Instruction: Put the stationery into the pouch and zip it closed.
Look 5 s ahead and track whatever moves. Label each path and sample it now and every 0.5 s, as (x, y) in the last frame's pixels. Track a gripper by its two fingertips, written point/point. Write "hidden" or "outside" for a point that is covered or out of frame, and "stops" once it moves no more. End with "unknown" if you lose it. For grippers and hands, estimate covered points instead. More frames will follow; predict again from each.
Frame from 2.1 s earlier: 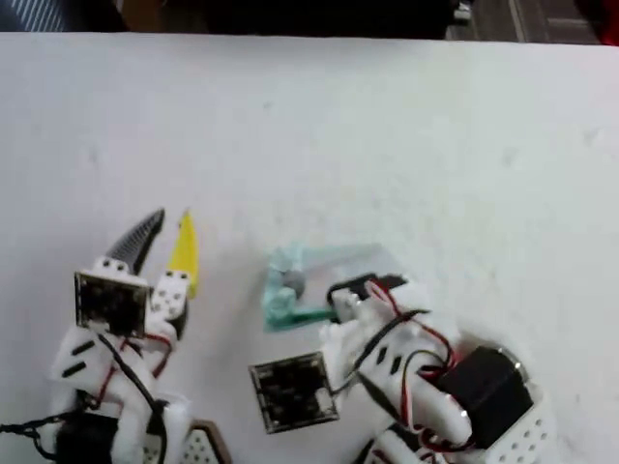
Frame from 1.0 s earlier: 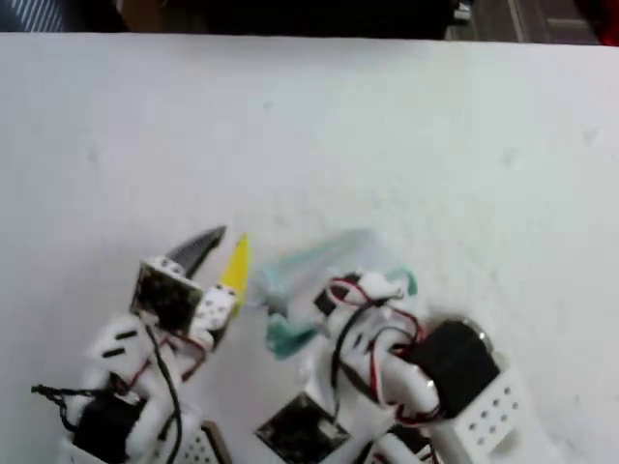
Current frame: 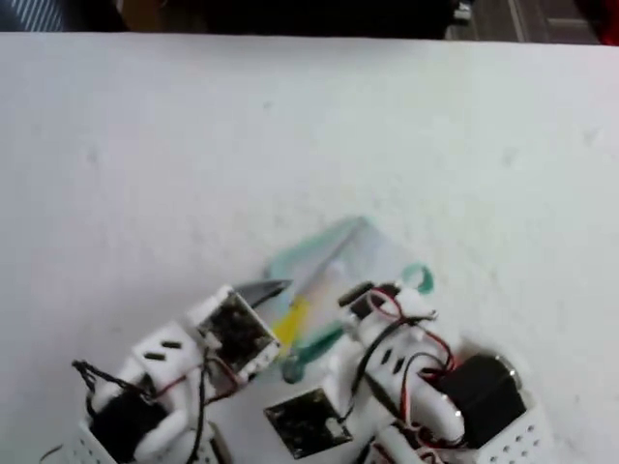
clear pouch with teal zipper: (343, 287) (348, 282) (354, 279) (356, 278) (356, 278) (356, 278) (356, 278) (356, 278) (356, 279) (352, 272) (345, 261)
left gripper: (291, 281)/(304, 299) (241, 267)/(263, 286) (225, 274)/(255, 303) (241, 283)/(273, 322) (249, 283)/(279, 322) (247, 281)/(276, 317) (247, 273)/(276, 308) (267, 281)/(289, 323) (287, 285)/(301, 334) (298, 274)/(305, 327) (298, 274)/(304, 313)
right gripper: (344, 307)/(347, 297) (348, 303)/(351, 293) (352, 296)/(355, 286) (352, 295)/(355, 285) (351, 297)/(354, 286) (351, 297)/(354, 286) (351, 297)/(354, 286) (351, 297)/(354, 286) (351, 297)/(354, 286) (345, 299)/(346, 287) (333, 304)/(332, 289)

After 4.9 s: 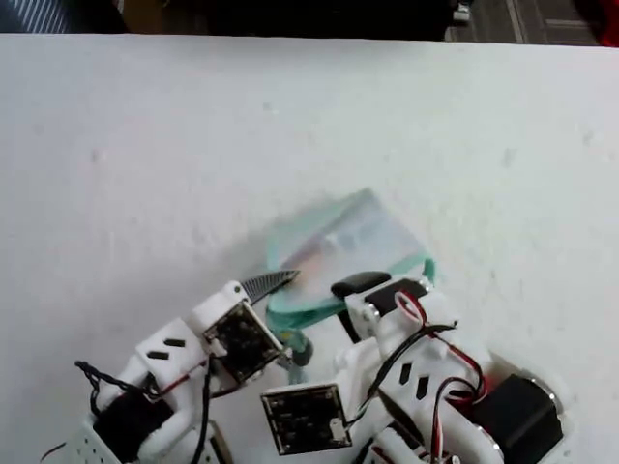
clear pouch with teal zipper: (346, 259) (337, 258) (333, 250) (331, 243) (324, 237) (321, 236) (318, 233) (316, 230) (316, 230) (310, 236) (301, 245)
left gripper: (300, 272)/(305, 319) (294, 272)/(306, 291) (297, 265)/(313, 272) (301, 258)/(318, 265) (294, 254)/(311, 259) (290, 252)/(307, 258) (288, 250)/(304, 256) (285, 249)/(301, 255) (286, 248)/(302, 255) (279, 251)/(297, 256) (270, 253)/(289, 256)
right gripper: (334, 303)/(333, 288) (345, 288)/(352, 247) (361, 269)/(384, 207) (371, 263)/(402, 213) (357, 274)/(384, 241) (318, 291)/(340, 254) (306, 279)/(327, 244) (295, 267)/(314, 234) (291, 270)/(315, 237) (298, 264)/(320, 233) (308, 254)/(326, 226)

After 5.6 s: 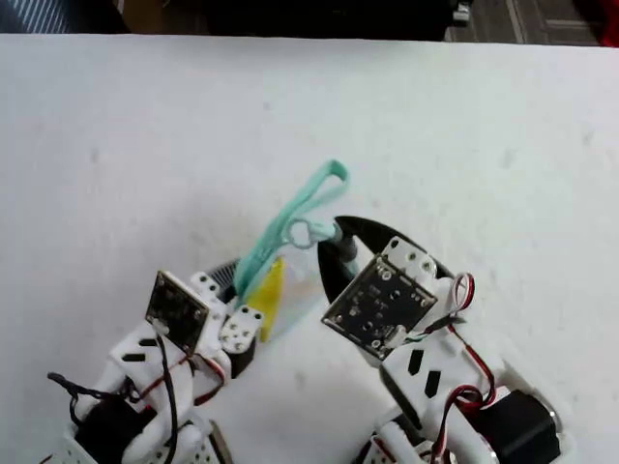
clear pouch with teal zipper: (290, 255) (311, 259) (312, 259) (313, 256) (314, 254) (318, 251) (322, 247) stops
left gripper: (257, 257)/(280, 257) (282, 269)/(304, 274) (282, 269)/(305, 274) (282, 267)/(304, 272) (282, 266)/(304, 271) (285, 266)/(304, 274) (289, 267)/(304, 278) stops
right gripper: (320, 241)/(335, 218) (317, 246)/(332, 223) (312, 242)/(327, 216) (331, 216)/(344, 196) (350, 191)/(361, 176) (372, 175)/(381, 163) (394, 162)/(402, 152) (409, 156)/(416, 147) stops

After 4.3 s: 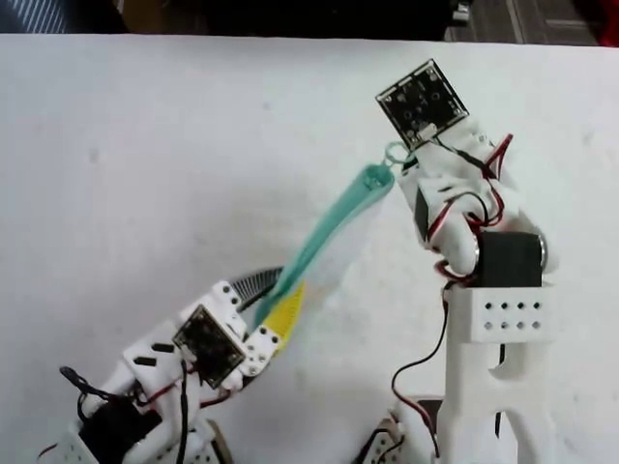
clear pouch with teal zipper: (326, 246) (325, 246) (324, 246) (324, 247) (323, 247) (322, 247) (317, 246) (322, 239) (323, 218) (334, 208) (349, 201)
left gripper: (291, 268)/(305, 281) (291, 268)/(304, 281) (290, 268)/(303, 283) (290, 269)/(302, 284) (289, 270)/(302, 285) (289, 270)/(302, 286) (290, 270)/(303, 285) (299, 277)/(324, 304) (279, 288)/(317, 325) (257, 271)/(300, 303) (236, 247)/(283, 271)
right gripper: (414, 160)/(422, 151) (409, 156)/(417, 147) (417, 156)/(427, 148) (426, 156)/(436, 148) (419, 161)/(440, 153) (351, 183)/(418, 175) (328, 196)/(368, 192) (331, 198)/(345, 196) (332, 177)/(342, 175) (359, 168)/(369, 166) (394, 164)/(403, 162)

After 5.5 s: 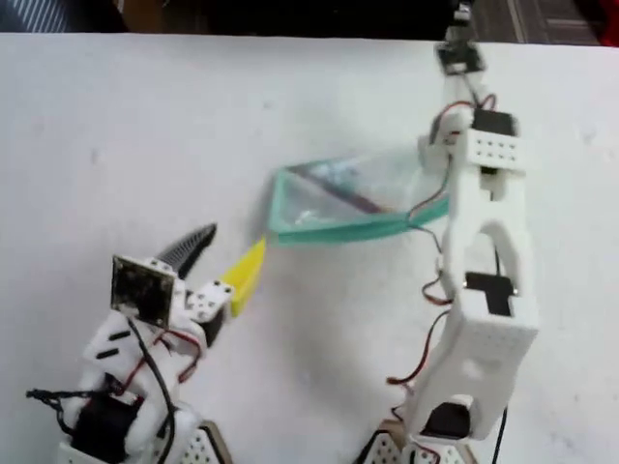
clear pouch with teal zipper: (363, 195) (339, 222) (316, 248) (311, 253) stops
left gripper: (216, 223)/(265, 238) (216, 222)/(265, 236) (217, 222)/(266, 235) (215, 221)/(264, 234) (170, 206)/(185, 211) (107, 224)/(111, 229) (74, 266)/(79, 270) (83, 271)/(88, 275) (136, 213)/(141, 217) (173, 213)/(177, 217) (186, 255)/(190, 258)
right gripper: (428, 160)/(437, 158) (403, 180)/(413, 176) (377, 200)/(389, 194) (381, 200)/(401, 195) (421, 180)/(446, 172) (491, 244)/(512, 235) (487, 337)/(507, 330) (469, 340)/(487, 334) (433, 253)/(449, 248) (392, 225)/(404, 223) (383, 271)/(395, 268)

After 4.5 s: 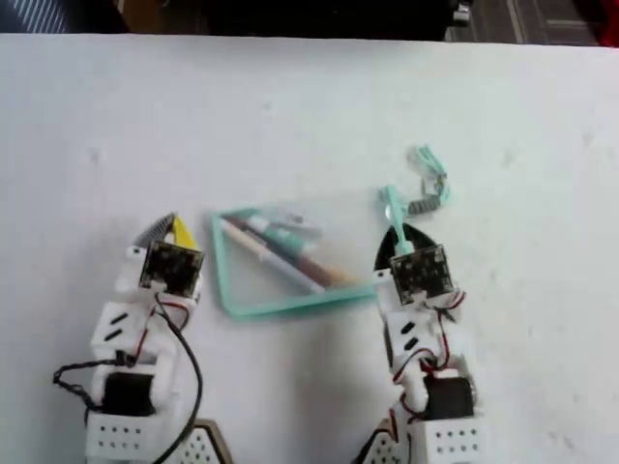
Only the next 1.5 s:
left gripper: (173, 213)/(177, 217) (186, 255)/(190, 258) (182, 290)/(185, 292) (180, 304)/(184, 305)
right gripper: (392, 225)/(404, 223) (383, 271)/(395, 268) (384, 304)/(395, 300) (384, 317)/(396, 313)

